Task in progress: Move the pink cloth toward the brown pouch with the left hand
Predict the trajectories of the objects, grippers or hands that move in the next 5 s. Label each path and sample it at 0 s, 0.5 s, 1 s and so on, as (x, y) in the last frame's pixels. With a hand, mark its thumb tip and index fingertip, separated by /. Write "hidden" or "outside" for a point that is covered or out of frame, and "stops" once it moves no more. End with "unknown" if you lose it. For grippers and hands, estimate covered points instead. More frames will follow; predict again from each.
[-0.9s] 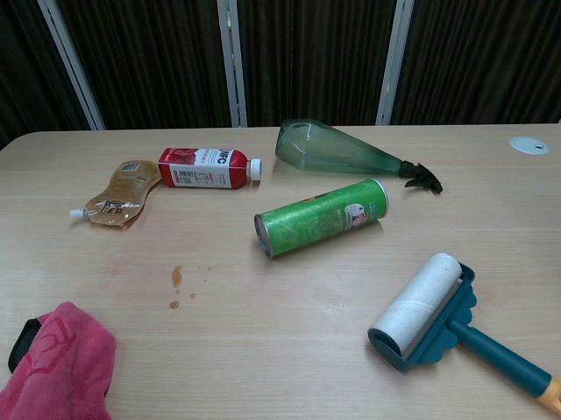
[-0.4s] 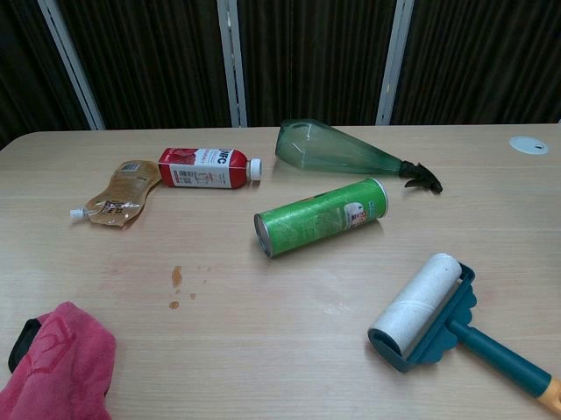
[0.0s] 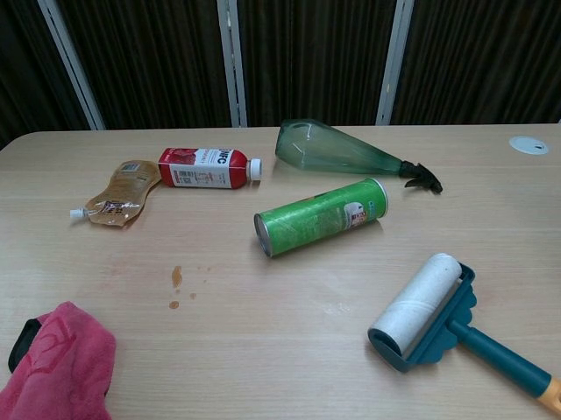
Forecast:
pink cloth: (58, 376) (58, 376) (58, 377) (58, 382) (85, 347) (151, 321) (182, 298) (141, 259) (134, 253) (188, 285) (213, 300)
left robot hand: outside (0, 350)/(4, 280) (9, 387)/(39, 330) (23, 391)/(49, 354) (69, 327)/(73, 304) (149, 296)/(151, 274) (173, 272)/(173, 252) (117, 237)/(114, 218) (122, 242)/(118, 223) (189, 284)/(187, 263) (202, 300)/(198, 280)

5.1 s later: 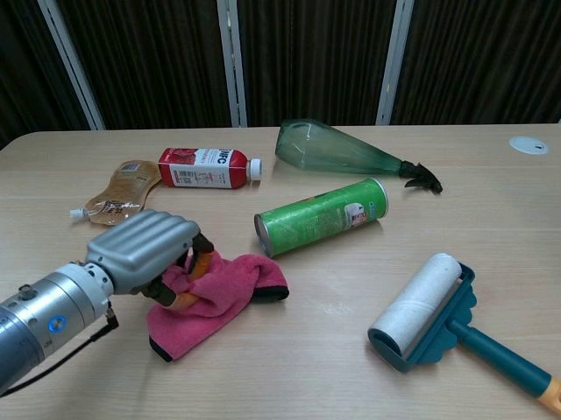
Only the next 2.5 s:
pink cloth: (212, 299) (119, 258) (64, 218) (52, 234) (67, 258) (70, 261)
left robot hand: (196, 298)/(192, 279) (88, 241)/(84, 223) (31, 190)/(24, 174) (20, 202)/(17, 185) (6, 215)/(19, 137) outside

